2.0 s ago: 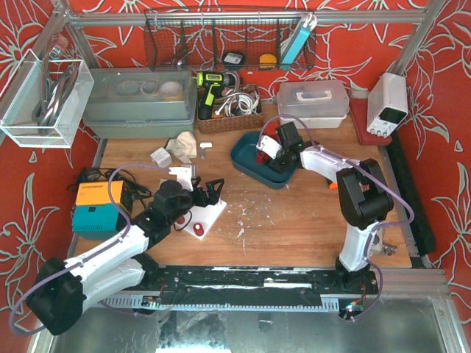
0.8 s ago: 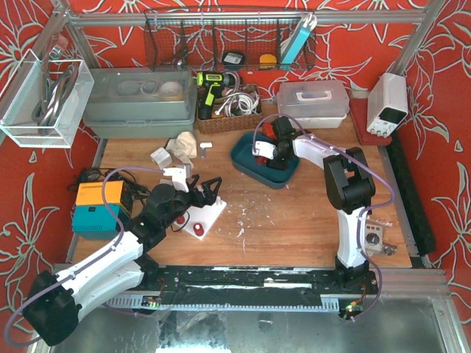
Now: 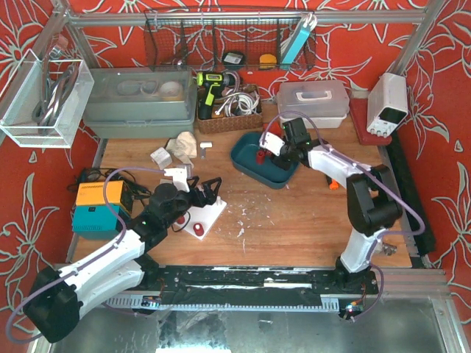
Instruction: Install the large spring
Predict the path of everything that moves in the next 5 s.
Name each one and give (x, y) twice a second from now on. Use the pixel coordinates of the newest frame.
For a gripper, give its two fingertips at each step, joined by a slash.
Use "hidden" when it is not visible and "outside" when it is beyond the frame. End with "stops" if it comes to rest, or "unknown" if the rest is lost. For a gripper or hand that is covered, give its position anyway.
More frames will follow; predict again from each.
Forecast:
large red spring: (268, 154) (263, 159) (242, 184) (237, 187) (233, 190) (229, 193) hidden hidden hidden hidden hidden
robot's left gripper: (198, 177)/(220, 179) (202, 180)/(221, 182) (218, 180)/(229, 183) (229, 190)/(238, 191) (233, 191)/(241, 191) (233, 192)/(237, 192) (214, 184)/(220, 184) (194, 180)/(201, 179) (191, 182)/(199, 182) (193, 183)/(201, 182) (193, 182)/(205, 182)
robot's right gripper: (270, 158)/(273, 152) (259, 162)/(265, 156) (240, 189)/(245, 182) (235, 194)/(239, 185) (232, 198)/(236, 189) (232, 200)/(236, 188) (250, 181)/(274, 160) (260, 180)/(286, 166) (258, 182)/(284, 167) stops

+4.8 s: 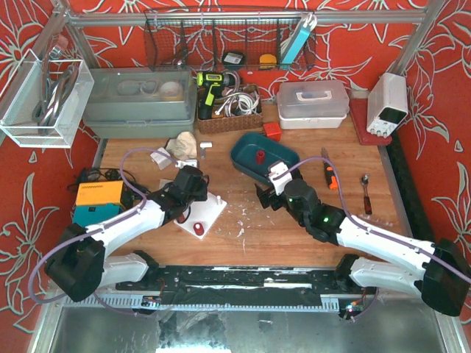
large red spring: (260, 157) (260, 157) (260, 157) (260, 157) (260, 157) hidden hidden hidden (262, 161) (249, 187) (247, 192)
robot's left gripper: (193, 183)/(204, 182) (193, 182)/(209, 181) (201, 176)/(224, 179) (198, 178)/(220, 182) (197, 177)/(220, 181) (197, 176)/(220, 181) (196, 175)/(219, 180) (195, 175)/(218, 180) (209, 181)/(226, 188) (229, 190)/(239, 201) (237, 191)/(245, 204)
robot's right gripper: (256, 184)/(281, 168) (258, 183)/(283, 168) (269, 160)/(289, 156) (266, 157)/(277, 154) (253, 148)/(266, 144) (257, 157)/(268, 153) (258, 155)/(267, 152) (264, 155)/(270, 152) (261, 155)/(267, 151) (246, 190)/(250, 185) (245, 200)/(250, 194)

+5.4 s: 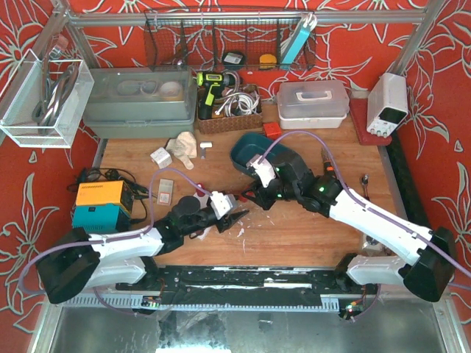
large red spring: (245, 196) (242, 199) (241, 201) (239, 203) (239, 207) (241, 207) (244, 205) (246, 205) (247, 207) (248, 200) (249, 187)
robot's left gripper: (242, 198)/(249, 212) (242, 202)/(246, 211) (236, 192)/(244, 207) (240, 198)/(244, 206) (239, 202)/(242, 211) (238, 205)/(241, 213) (243, 201)/(244, 210) (246, 203)/(246, 211) (244, 202)/(245, 210) (241, 195)/(244, 212) (207, 171)/(232, 187)
robot's right gripper: (242, 194)/(247, 189) (239, 196)/(244, 191) (238, 198)/(243, 193) (237, 200)/(242, 196) (241, 204)/(244, 199) (247, 189)/(257, 178) (247, 202)/(257, 191) (245, 209)/(249, 204) (244, 212)/(250, 204) (246, 211)/(250, 206) (249, 194)/(253, 186)

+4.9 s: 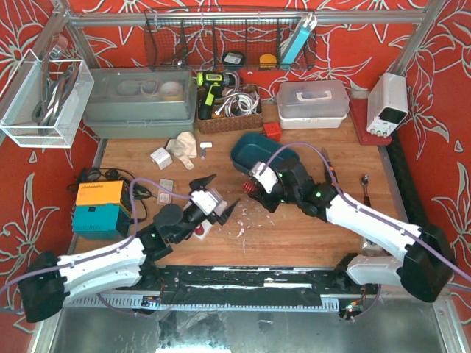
large red spring: (249, 188) (245, 185) (241, 184) (237, 186) (224, 187) (219, 189) hidden hidden (219, 200) stops
robot's left gripper: (216, 175)/(239, 198) (224, 174)/(239, 175) (234, 181)/(243, 179) (236, 181)/(241, 180) (216, 183)/(223, 183) (212, 187)/(220, 187) (213, 190)/(220, 191) (212, 194)/(223, 195) (196, 172)/(223, 176) (158, 165)/(187, 167) (158, 173)/(185, 177)
robot's right gripper: (249, 195)/(253, 188) (239, 185)/(244, 177) (237, 189)/(242, 181) (237, 188)/(242, 180) (257, 190)/(280, 168) (268, 190)/(294, 173) (270, 189)/(296, 172) (271, 188)/(297, 172) (287, 173)/(317, 164) (322, 158)/(352, 158) (324, 171)/(352, 171)

